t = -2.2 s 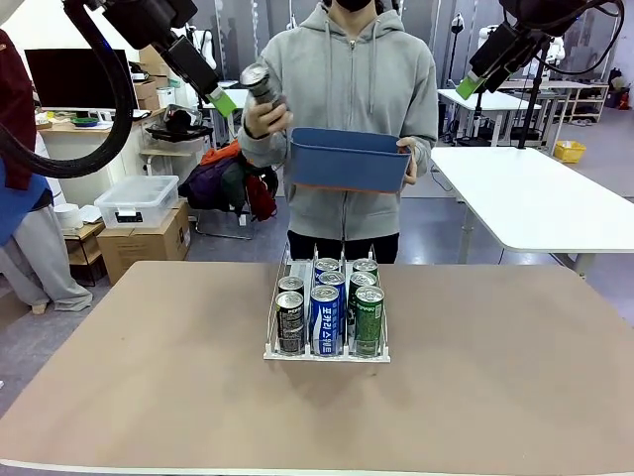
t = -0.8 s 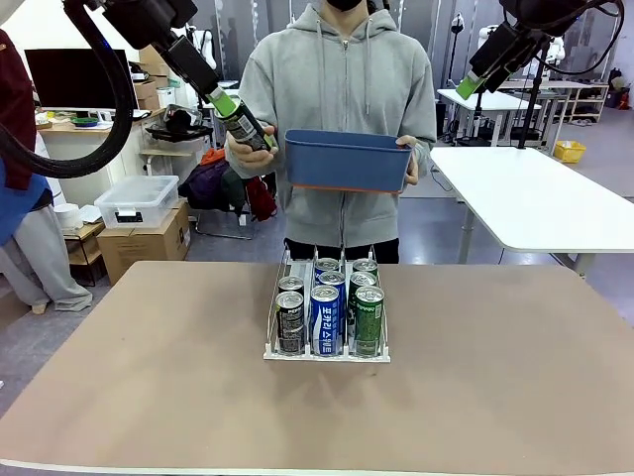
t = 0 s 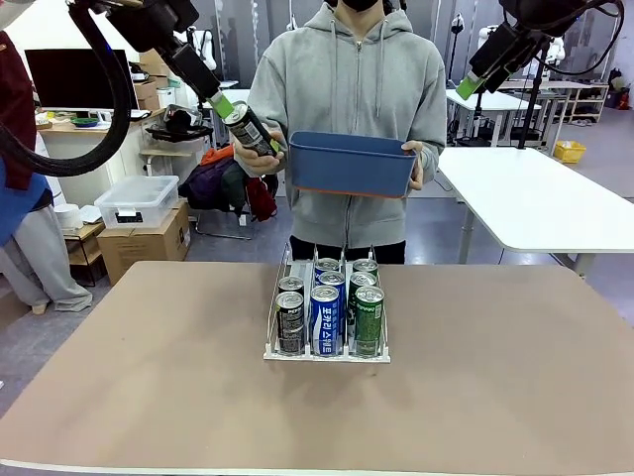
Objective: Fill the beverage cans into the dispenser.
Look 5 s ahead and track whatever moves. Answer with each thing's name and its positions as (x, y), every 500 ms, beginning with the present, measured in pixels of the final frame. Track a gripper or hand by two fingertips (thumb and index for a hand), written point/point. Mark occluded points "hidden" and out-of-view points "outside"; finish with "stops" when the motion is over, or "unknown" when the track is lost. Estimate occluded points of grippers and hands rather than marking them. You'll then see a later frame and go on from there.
black beverage can: (253, 133) (249, 136) (246, 136) (244, 135) (242, 134) (240, 134) (239, 135) (238, 136) (238, 137) (238, 138) (239, 142)
left gripper: (230, 114)/(220, 110) (240, 122)/(226, 119) (243, 129)/(228, 126) (245, 136)/(229, 133) (247, 140)/(230, 136) stops
hand on the left: (278, 134)/(258, 155) (276, 137)/(255, 159) (274, 136)/(251, 157) (272, 135)/(248, 156) (268, 134)/(246, 156) (267, 134)/(243, 155) (263, 134)/(242, 156) (261, 135)/(240, 157) (262, 136)/(241, 158) (262, 137)/(241, 158) (272, 139)/(257, 168)

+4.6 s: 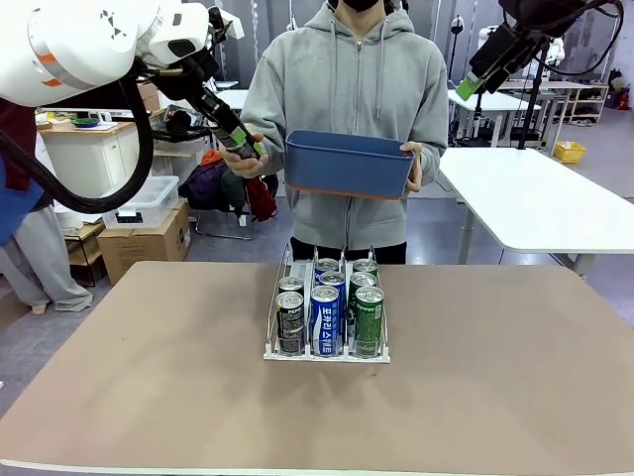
black beverage can: (238, 138) (239, 143) (241, 149) (241, 158) (241, 167) (270, 217) (272, 226) (276, 249) (280, 271) (284, 294) (279, 303)
blue plastic bin: (349, 165) (340, 165) (336, 166) (348, 166) (360, 166) stops
left gripper: (242, 140)/(230, 136) (242, 140)/(230, 136) (243, 142)/(230, 138) (247, 153)/(230, 149) (252, 165)/(231, 160) (283, 220)/(260, 212) (286, 228)/(262, 220) (290, 252)/(266, 244) (294, 275)/(269, 268) (298, 298)/(273, 293) (292, 309)/(268, 302)
hand on the left: (263, 137)/(241, 159) (274, 139)/(262, 170) (285, 141)/(280, 179) (296, 139)/(291, 179) (307, 138)/(301, 178) (309, 140)/(303, 179) stops
hand on the right: (400, 147)/(407, 183) (392, 146)/(399, 182) (388, 146)/(394, 181) (399, 146)/(405, 181) (410, 147)/(416, 180) stops

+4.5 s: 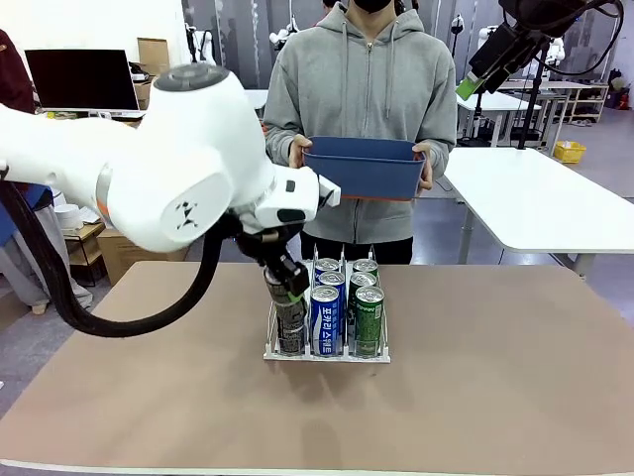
black beverage can: (284, 294) (279, 303) (273, 313) (269, 321) (274, 317) (279, 314) (286, 311) (289, 315) (292, 320) (289, 322) (288, 323)
black beverage can: (290, 322) (290, 322) (290, 322) (291, 321) (293, 316) (296, 311) (298, 305) (299, 300) (298, 302) (296, 305) (295, 306)
black beverage can: (291, 305) (291, 305) (291, 305) (291, 305) (293, 300) (294, 296) (295, 290) (296, 286) hidden (294, 292) (294, 292)
left gripper: (298, 298)/(273, 293) (292, 309)/(268, 302) (286, 320)/(262, 312) (282, 328)/(259, 320) (288, 324)/(263, 316) (293, 320)/(268, 313) (299, 317)/(275, 310) (301, 321)/(277, 314) (305, 321)/(280, 314) (304, 307)/(277, 301) (303, 294)/(278, 288)

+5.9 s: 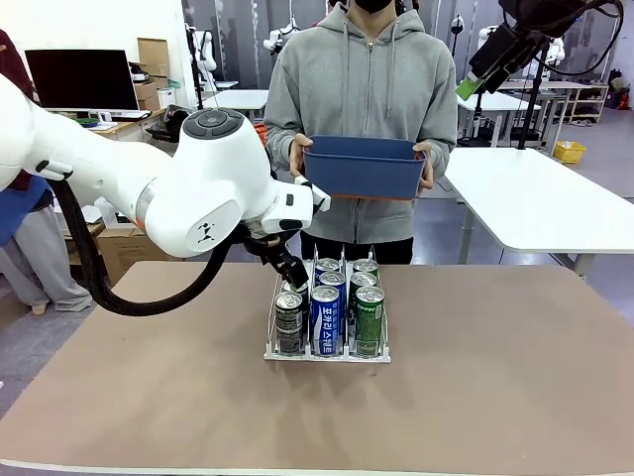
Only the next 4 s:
left gripper: (302, 291)/(279, 285) (304, 262)/(284, 258) (247, 180)/(233, 177) (219, 116)/(208, 113) (214, 84)/(205, 80) stops

